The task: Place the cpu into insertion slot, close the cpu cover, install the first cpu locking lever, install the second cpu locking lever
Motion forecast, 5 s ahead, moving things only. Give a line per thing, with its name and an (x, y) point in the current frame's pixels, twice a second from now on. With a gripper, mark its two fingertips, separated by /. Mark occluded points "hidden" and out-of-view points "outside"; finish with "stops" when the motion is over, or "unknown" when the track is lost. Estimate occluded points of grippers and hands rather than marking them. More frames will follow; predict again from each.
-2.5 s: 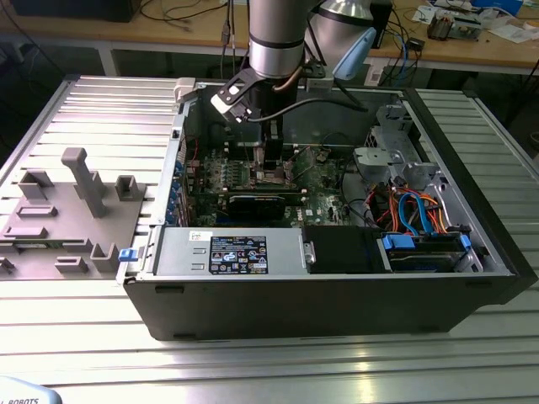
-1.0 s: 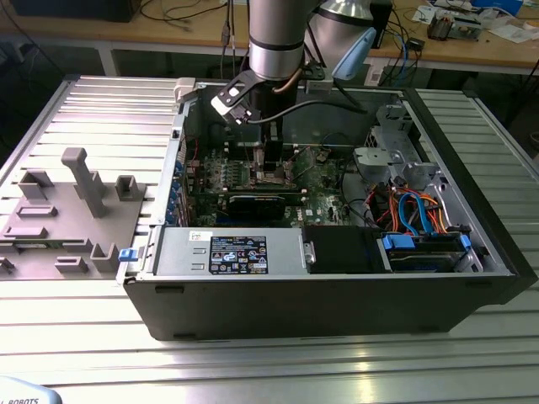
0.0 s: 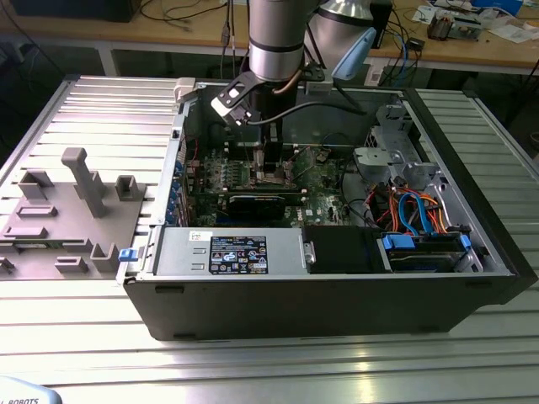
gripper: (269, 170)/(267, 154) (269, 170)/(267, 155) (269, 171)/(267, 155) (269, 171)/(267, 156) (269, 172)/(267, 156) (269, 172)/(267, 156) (269, 174)/(267, 158) (269, 175)/(267, 159) (269, 177)/(268, 162) stops

